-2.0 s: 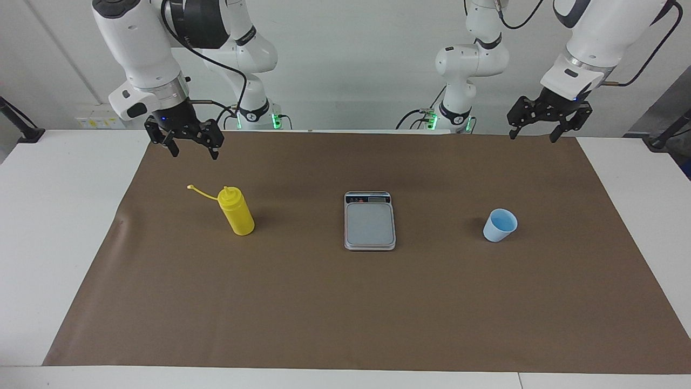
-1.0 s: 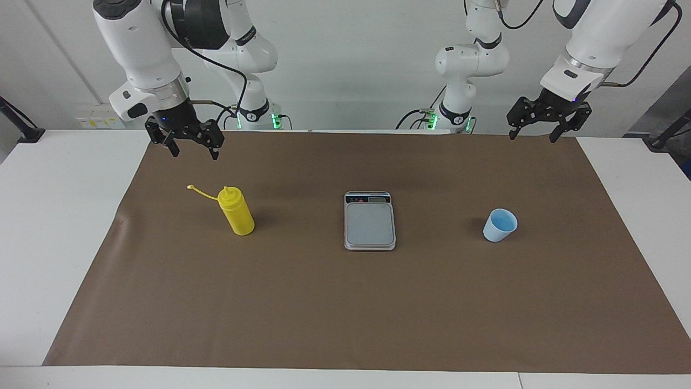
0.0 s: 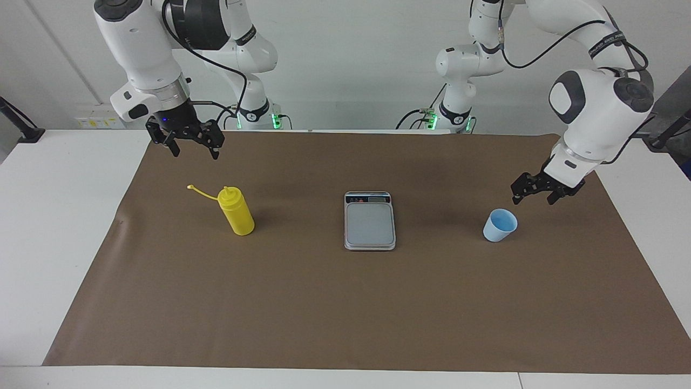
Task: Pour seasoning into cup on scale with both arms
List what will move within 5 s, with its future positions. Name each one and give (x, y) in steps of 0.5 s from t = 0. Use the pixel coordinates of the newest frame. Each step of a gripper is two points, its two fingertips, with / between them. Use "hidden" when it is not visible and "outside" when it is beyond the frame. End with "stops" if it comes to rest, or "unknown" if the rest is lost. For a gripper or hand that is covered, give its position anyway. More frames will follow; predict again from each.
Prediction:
light blue cup: (500, 225) (500, 225) (500, 225) (500, 225) (500, 222) (495, 212) (446, 199) (405, 198) (383, 208) (376, 216) (374, 217)
robot's left gripper: (518, 201)/(551, 201) (513, 212)/(543, 210) (503, 221)/(530, 217) (499, 225)/(520, 222) (510, 225)/(511, 225) (511, 210)/(512, 210) (463, 199)/(465, 199) (408, 198)/(409, 198) (388, 210)/(389, 209) (386, 217)/(387, 217) (382, 217)/(383, 217)

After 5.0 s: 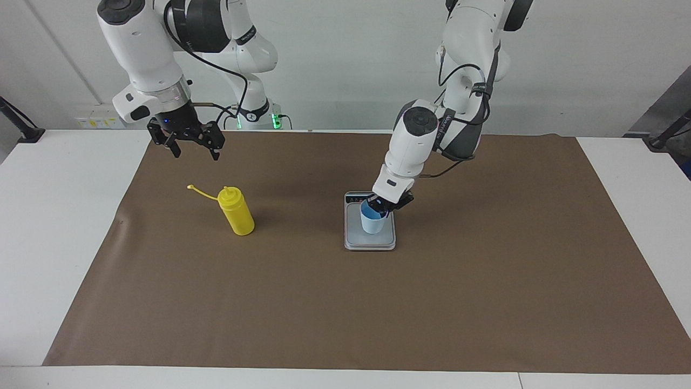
robot's left gripper: (383, 217)/(384, 217) (382, 219)/(385, 219) (384, 217)/(410, 213) (434, 192)/(467, 190) (478, 172)/(513, 172) (499, 164)/(535, 165) (517, 151)/(554, 152) (516, 140)/(554, 142) stops
robot's right gripper: (179, 155)/(215, 158) (179, 155)/(215, 158) (179, 155)/(215, 157) (180, 156)/(217, 157) (169, 170)/(205, 162) (173, 189)/(203, 173) (184, 208)/(209, 187) (200, 217)/(222, 195) (215, 219)/(235, 196) (228, 224)/(247, 200) (235, 224)/(250, 205)

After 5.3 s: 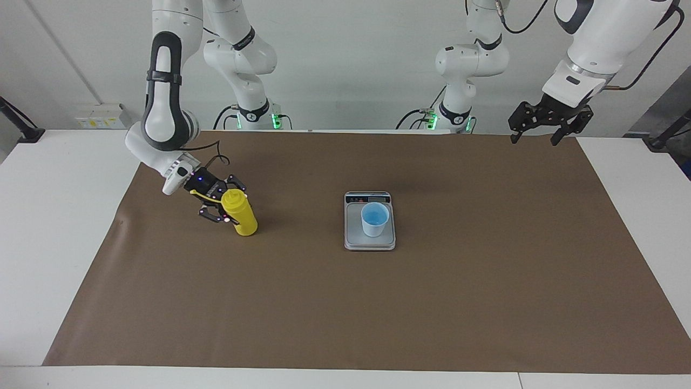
yellow squeeze bottle: (240, 212) (248, 216) (276, 222) (298, 225) (310, 224) (320, 225) stops
robot's right gripper: (239, 224)/(251, 208) (248, 228)/(260, 214) (270, 235)/(284, 221) (292, 240)/(306, 226) (306, 235)/(316, 224) (317, 236)/(322, 227) (328, 234)/(329, 225) (328, 230)/(326, 223) (330, 228)/(326, 221) (330, 232)/(325, 226) (328, 233)/(322, 226)

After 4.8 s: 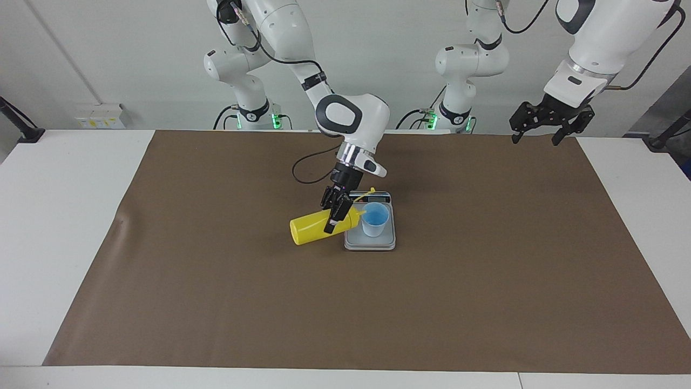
yellow squeeze bottle: (325, 225) (324, 225) (318, 223) (313, 208) (298, 204) (275, 207) (256, 206) stops
robot's right gripper: (328, 233)/(322, 226) (327, 233)/(321, 226) (320, 232)/(318, 224) (309, 218)/(312, 209) (298, 214)/(304, 201) (276, 220)/(283, 204) (256, 218)/(263, 202) (259, 219)/(266, 203) (260, 220)/(267, 205) (255, 223)/(266, 200) (238, 223)/(250, 199)

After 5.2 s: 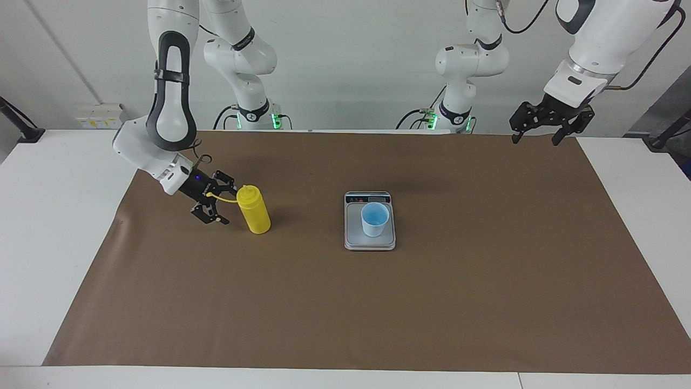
robot's right gripper: (229, 222)/(241, 199) (201, 218)/(215, 194) (180, 205)/(198, 182) (169, 193)/(193, 170) (164, 182)/(196, 164) (169, 171)/(204, 165) (164, 162)/(200, 163) (161, 151)/(197, 154) (175, 150)/(211, 155) (181, 151)/(217, 155) (183, 151)/(220, 155)

